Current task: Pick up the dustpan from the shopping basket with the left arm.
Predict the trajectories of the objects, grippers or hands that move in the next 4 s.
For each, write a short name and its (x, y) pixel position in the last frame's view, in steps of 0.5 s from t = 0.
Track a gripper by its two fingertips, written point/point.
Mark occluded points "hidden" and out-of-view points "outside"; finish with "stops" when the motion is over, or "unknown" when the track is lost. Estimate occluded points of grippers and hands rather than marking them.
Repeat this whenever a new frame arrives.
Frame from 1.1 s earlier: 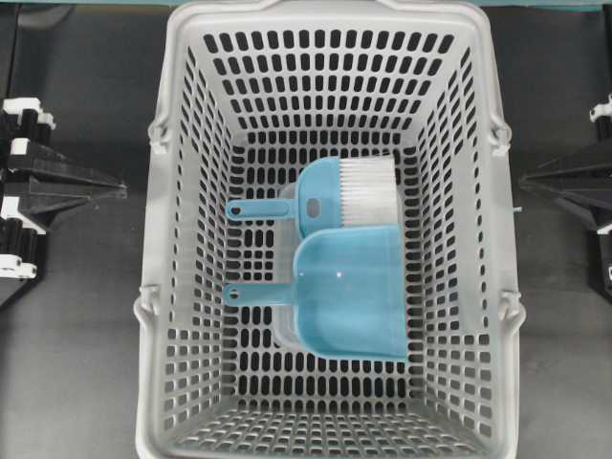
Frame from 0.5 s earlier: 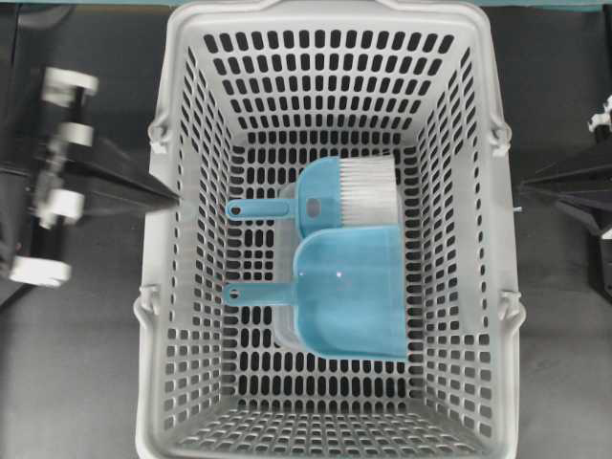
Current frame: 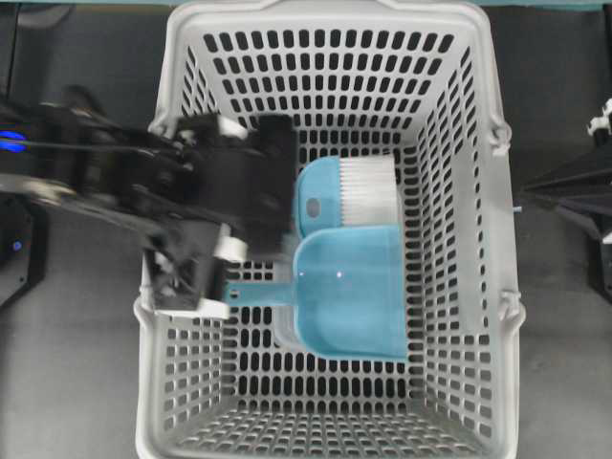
blue dustpan: (333, 293) (333, 293) (333, 293) (335, 295) (345, 284) (351, 262) (346, 267) stops
robot's left gripper: (268, 243)/(267, 250) (286, 244)/(278, 318) (273, 262)/(270, 332) (275, 286)/(273, 313) (287, 270)/(286, 300) (281, 249)/(280, 283) stops
robot's right gripper: (543, 204)/(541, 190) (543, 215)/(541, 200) (542, 218)/(540, 204) (541, 220)/(539, 206) (539, 222)/(537, 208) (539, 222)/(537, 208) (541, 222)/(539, 208) (548, 221)/(545, 207) (548, 220)/(546, 206)

